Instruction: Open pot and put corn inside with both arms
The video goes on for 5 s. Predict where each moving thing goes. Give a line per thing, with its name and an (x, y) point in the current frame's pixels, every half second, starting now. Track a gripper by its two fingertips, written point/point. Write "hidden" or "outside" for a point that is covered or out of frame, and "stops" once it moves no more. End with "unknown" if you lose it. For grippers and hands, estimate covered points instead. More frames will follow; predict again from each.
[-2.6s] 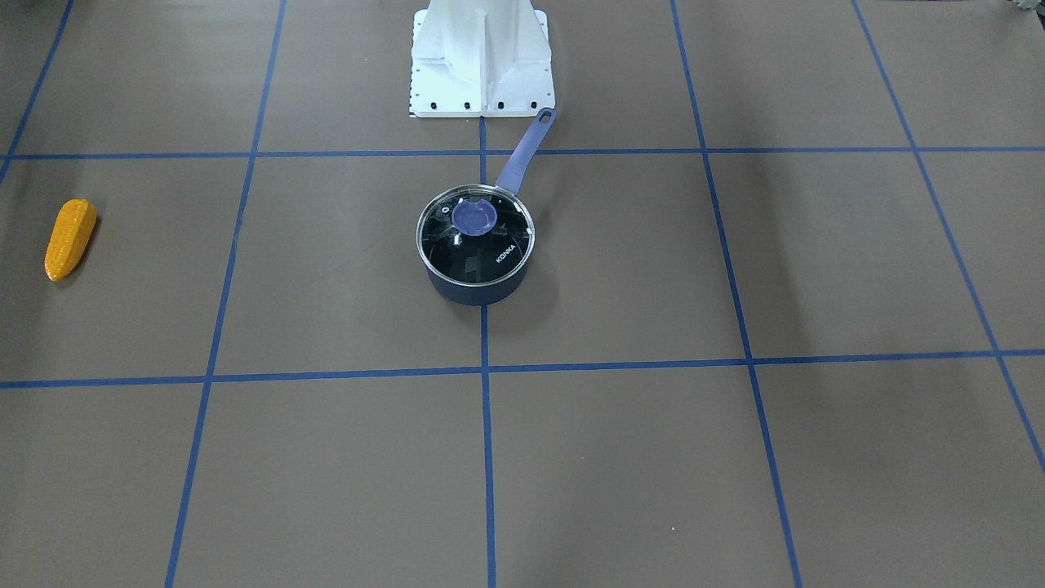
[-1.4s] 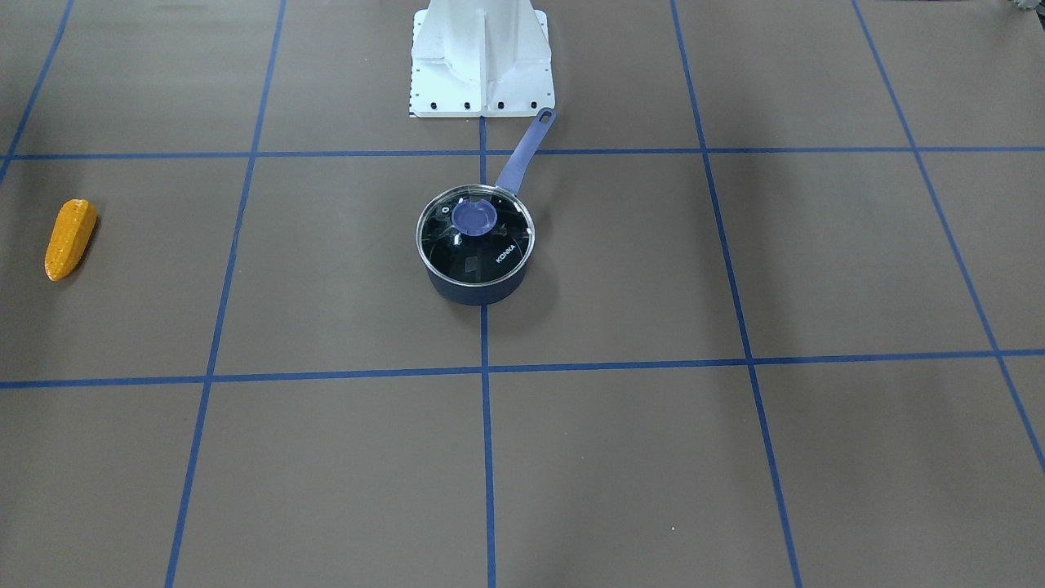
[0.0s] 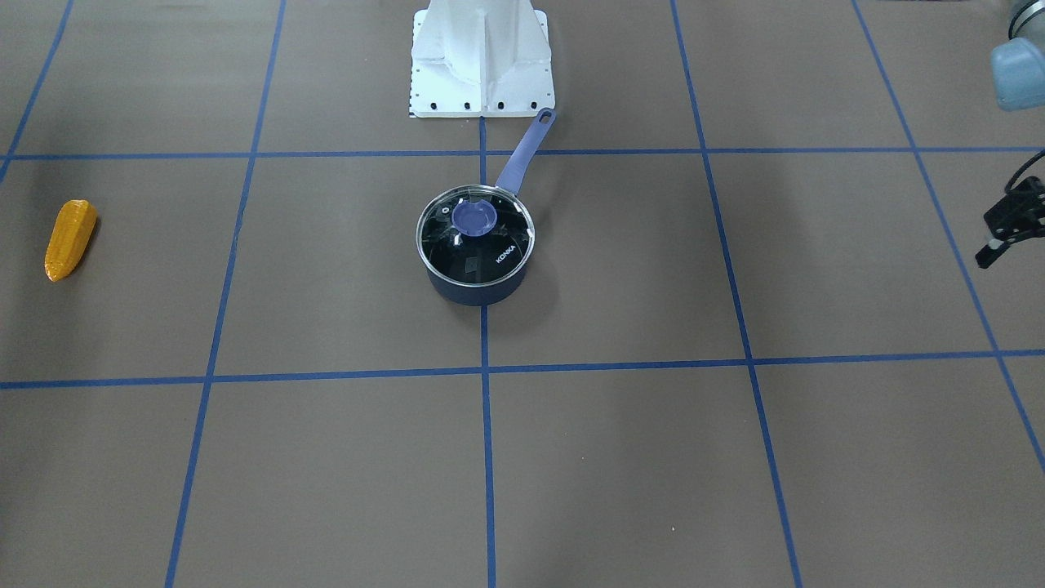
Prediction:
glass lid with blue knob: (475, 232) (475, 232) (475, 232) (475, 232) (474, 233) (474, 233) (471, 229) (540, 209) (722, 198) (830, 206) (852, 224)
robot's left gripper: (992, 297)/(921, 277) (795, 304)/(731, 296) (633, 267)/(570, 262) (537, 217)/(475, 213) (503, 221)/(443, 220) (502, 224)/(447, 224) (495, 215)/(452, 213) (590, 197)/(545, 189) (782, 195)/(734, 182) (890, 193)/(846, 177) (908, 232)/(869, 217)
robot's right gripper: outside outside (6, 291)/outside (6, 291)/outside (8, 290)/outside (10, 290)/outside (11, 290)/outside (17, 290)/outside stops

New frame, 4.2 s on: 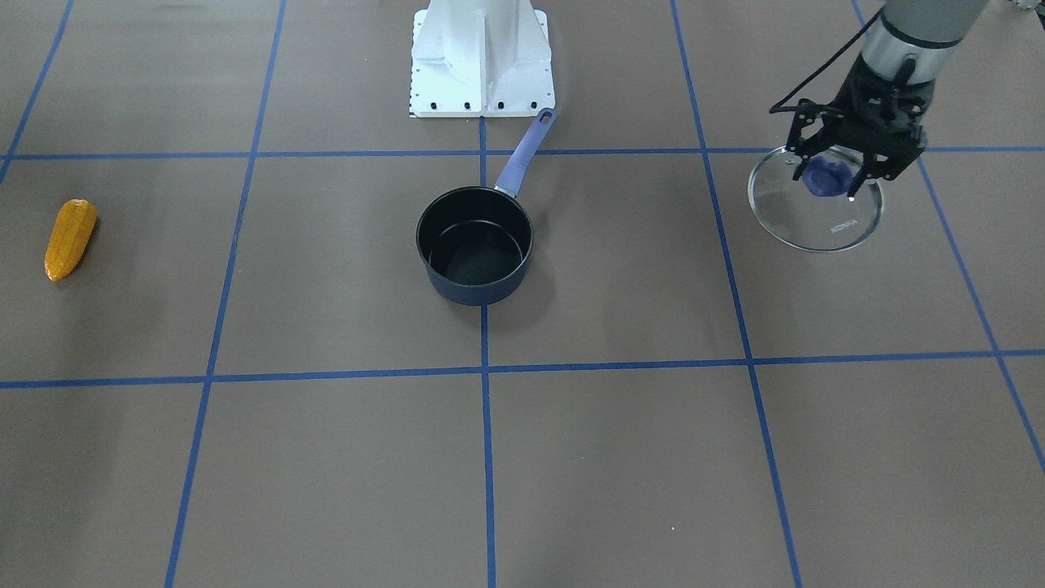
glass lid with blue knob: (816, 196) (839, 213) (861, 231) (883, 248) stops
yellow corn cob: (70, 238) (70, 238) (70, 238) (70, 238) (70, 238) (70, 238) (70, 238) (70, 238) (70, 238) (89, 241) (122, 245)
robot's left gripper: (847, 191)/(800, 177) (901, 213)/(859, 196) (911, 236)/(873, 221) (913, 247)/(876, 231) (917, 252)/(865, 228) (1019, 249)/(956, 229) outside outside outside stops
robot's right gripper: (20, 293)/outside (20, 292)/outside (20, 292)/outside (20, 292)/outside (21, 292)/outside (22, 291)/outside (22, 287)/outside (45, 267)/outside (92, 245)/(34, 244) (117, 241)/(63, 241) (121, 243)/(96, 244)

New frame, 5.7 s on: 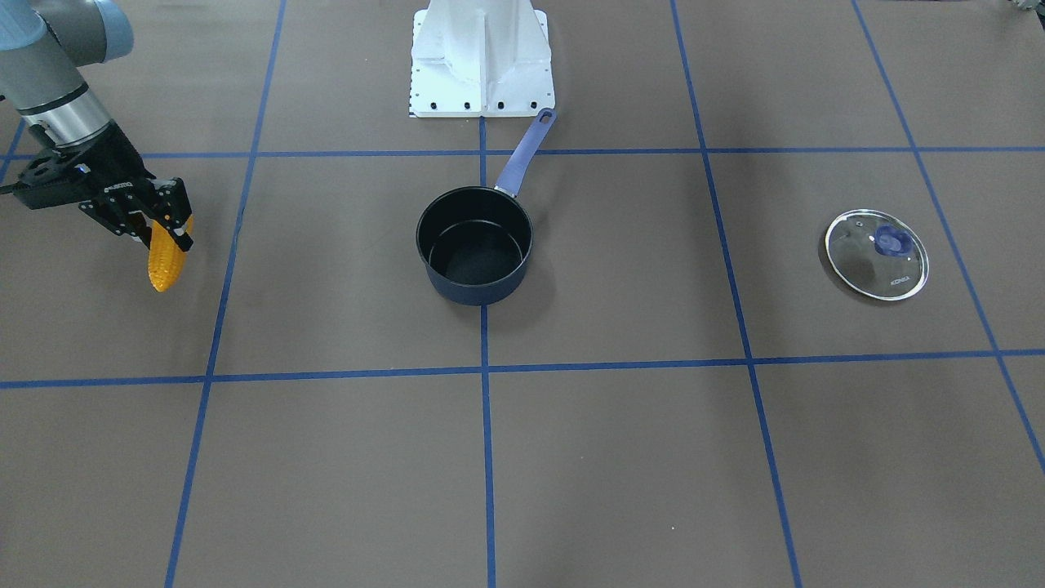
yellow corn cob: (168, 252) (264, 247) (361, 243) (456, 239) (460, 243) stops
robot's right gripper: (204, 249)/(180, 253) (332, 264)/(307, 263) (453, 250)/(427, 248) (477, 237)/(447, 235) (470, 257)/(412, 253) (324, 330)/(252, 330) (62, 354)/outside outside outside outside outside

